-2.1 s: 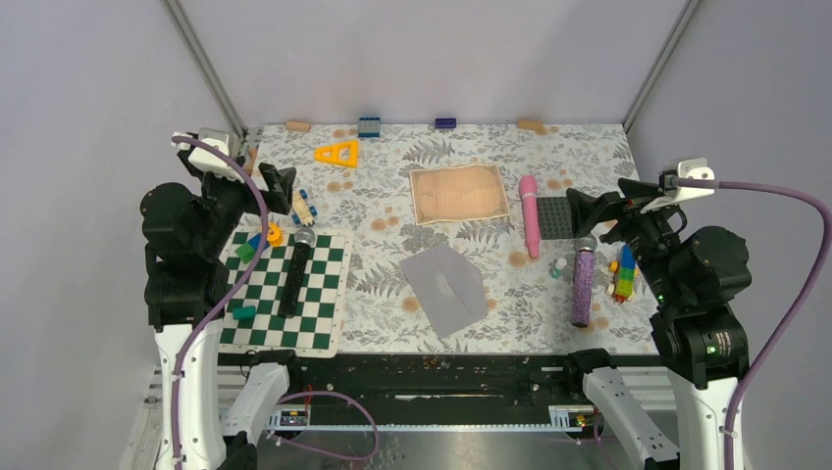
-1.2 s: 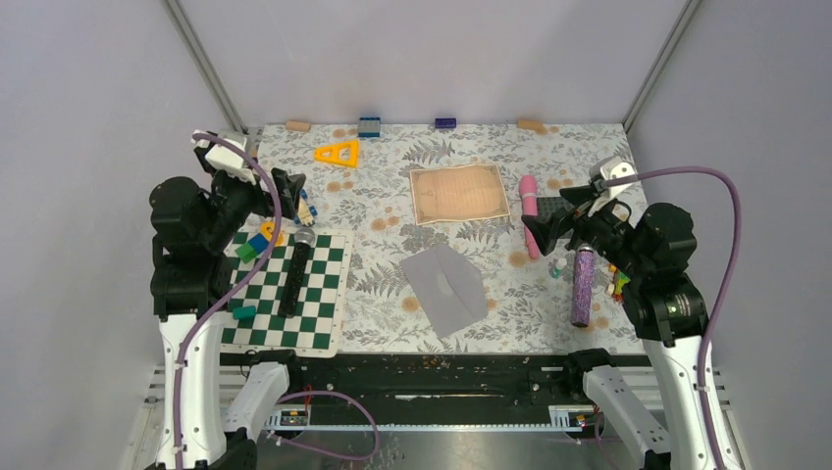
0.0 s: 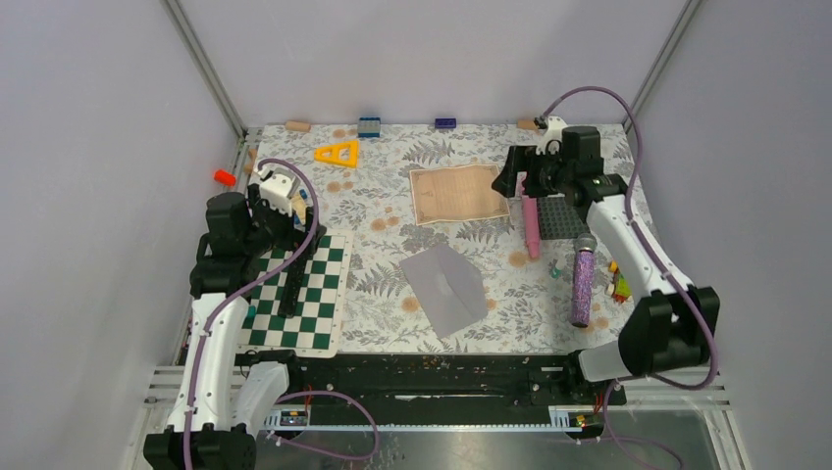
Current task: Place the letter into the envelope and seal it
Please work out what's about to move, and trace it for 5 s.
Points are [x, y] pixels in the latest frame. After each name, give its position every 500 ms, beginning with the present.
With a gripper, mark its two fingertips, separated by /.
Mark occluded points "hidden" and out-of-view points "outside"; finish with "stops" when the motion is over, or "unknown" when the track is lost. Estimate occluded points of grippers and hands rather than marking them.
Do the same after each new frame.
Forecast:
robot's right gripper: [493, 185]/[522, 183] [486, 180]/[514, 182] [483, 190]/[511, 193] [484, 198]/[512, 202] [486, 202]/[514, 207] [485, 204]/[513, 209] [481, 204]/[509, 210] [481, 203]/[505, 209] [489, 205]/[498, 208] stops

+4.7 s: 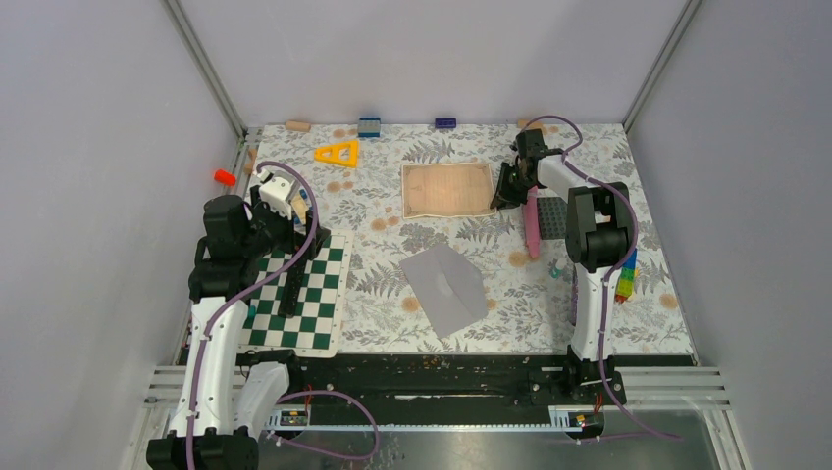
tan folded letter sheet: [449, 190] [446, 191] [460, 181] [471, 182] [475, 165] [458, 216] [450, 253] [444, 267] [442, 262] [443, 256] [445, 249]
robot's left gripper: [294, 213]/[329, 230] [294, 213]/[329, 230] [295, 213]/[330, 231] [300, 213]/[333, 232] [316, 179]/[344, 209] [362, 166]/[379, 204] [386, 196]/[390, 239] [404, 220]/[400, 261] [406, 232]/[399, 269] [405, 235]/[399, 268] [405, 227]/[405, 255]
robot's right gripper: [492, 207]/[495, 208] [493, 207]/[493, 207] [491, 176]/[491, 176] [477, 166]/[477, 166] [498, 187]/[498, 187] [495, 237]/[495, 237] [500, 265]/[500, 265] [499, 271]/[499, 271] [502, 249]/[502, 249] [505, 231]/[505, 231] [507, 233]/[507, 233]

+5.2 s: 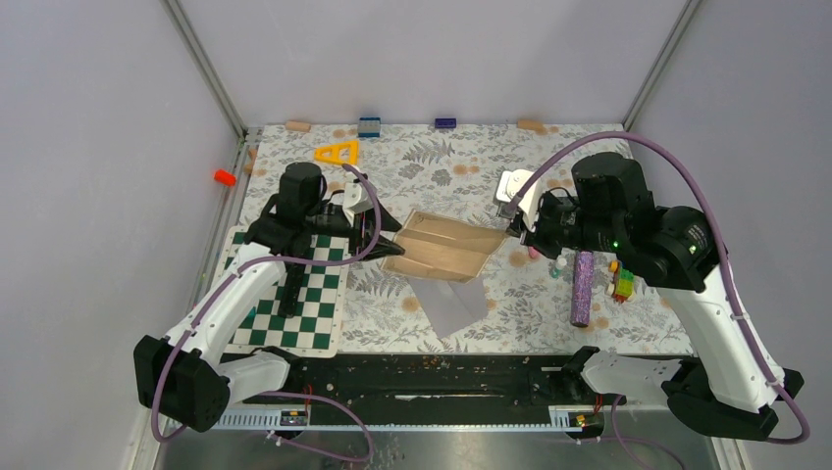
tan folded letter sheet: [445, 245] [443, 239] [438, 241] [431, 264] [427, 288] [424, 289] [433, 286] [446, 277] [453, 252] [450, 260] [450, 275]
robot's left gripper: [406, 231]/[405, 249] [405, 240]/[405, 243] [404, 232]/[404, 233] [398, 244]/[398, 245] [400, 271]/[400, 272] [400, 273]/[400, 273] [394, 244]/[394, 286] [395, 215]/[394, 262] [419, 225]/[426, 263] [418, 211]/[433, 245] [429, 226]/[437, 262]
robot's right gripper: [507, 229]/[507, 229] [506, 226]/[506, 226] [500, 239]/[506, 218] [489, 258]/[496, 220] [461, 284]/[461, 249] [448, 281]/[448, 269] [450, 281]/[450, 281] [453, 274]/[453, 274] [460, 248]/[460, 248] [464, 248]/[464, 248] [459, 263]/[459, 263]

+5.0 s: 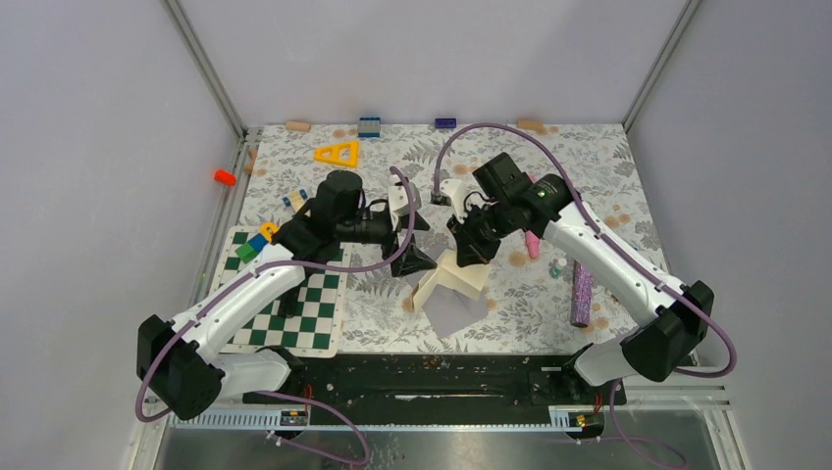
tan folded letter sheet: [450, 277] [445, 282] [443, 293] [443, 294] [447, 292] [453, 287] [454, 283] [456, 280] [461, 277] stops
robot's left gripper: [429, 228]/[437, 263] [429, 238]/[434, 262] [433, 248]/[435, 268] [441, 268]/[440, 274] [442, 271]/[442, 271] [444, 267]/[444, 268] [436, 268]/[436, 269] [430, 262]/[430, 268] [427, 253]/[427, 271] [427, 252]/[427, 261] [429, 259]/[429, 259]
robot's right gripper: [459, 263]/[459, 263] [463, 270]/[463, 270] [463, 283]/[463, 283] [461, 282]/[461, 282] [463, 281]/[463, 281] [467, 281]/[467, 281] [471, 278]/[471, 278] [474, 276]/[474, 276] [480, 274]/[480, 274] [482, 272]/[482, 272] [474, 278]/[476, 259]

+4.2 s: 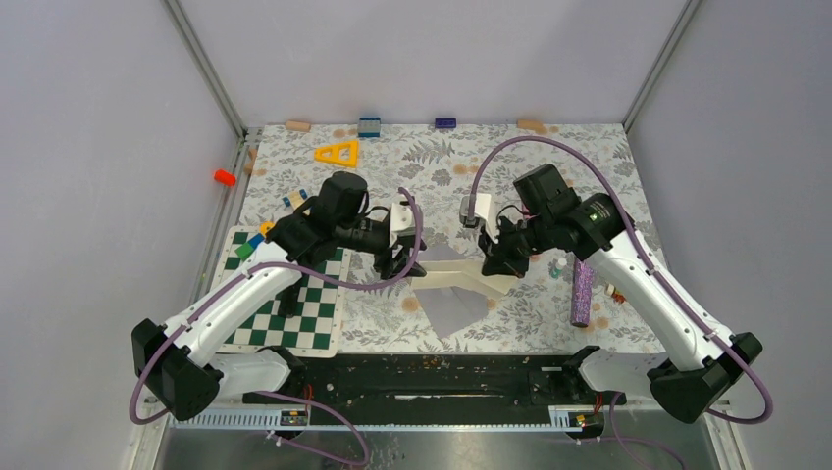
tan folded letter sheet: [463, 275] [462, 276] [462, 277] [463, 274] [460, 281] [456, 283] [453, 279] [447, 275] [445, 271] stops
robot's left gripper: [426, 248]/[426, 272] [428, 255]/[428, 256] [431, 262]/[431, 263] [432, 264]/[432, 264] [432, 263]/[432, 264] [427, 263]/[427, 264] [423, 259]/[423, 260] [420, 257]/[420, 258] stops
robot's right gripper: [483, 271]/[483, 271] [478, 278]/[479, 269] [464, 267]/[468, 245] [452, 259]/[453, 257] [457, 267]/[457, 267] [466, 278]/[466, 278] [473, 284]/[473, 283] [481, 287]/[481, 284] [488, 286]/[488, 281] [494, 297]/[497, 268] [473, 271]/[484, 240]

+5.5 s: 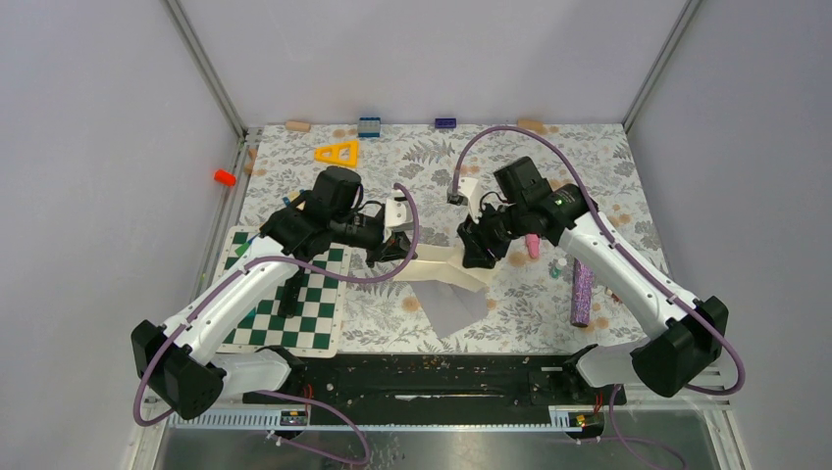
tan folded letter sheet: [446, 266] [450, 262] [454, 260] [456, 251] [454, 268] stops
robot's left gripper: [417, 255]/[417, 255] [417, 247]/[418, 262] [421, 246]/[419, 278] [409, 231]/[407, 263] [406, 208]/[408, 241] [433, 233]/[432, 262] [442, 247]/[440, 269] [443, 258]/[442, 265] [444, 262]/[444, 263] stops
robot's right gripper: [464, 265]/[470, 251] [467, 258]/[467, 257] [466, 251]/[466, 251] [466, 240]/[466, 240] [464, 253]/[464, 253] [461, 260]/[461, 260] [459, 260]/[459, 260] [459, 261]/[459, 261] [459, 262]/[459, 259] [472, 272]/[481, 234] [466, 271]/[476, 236]

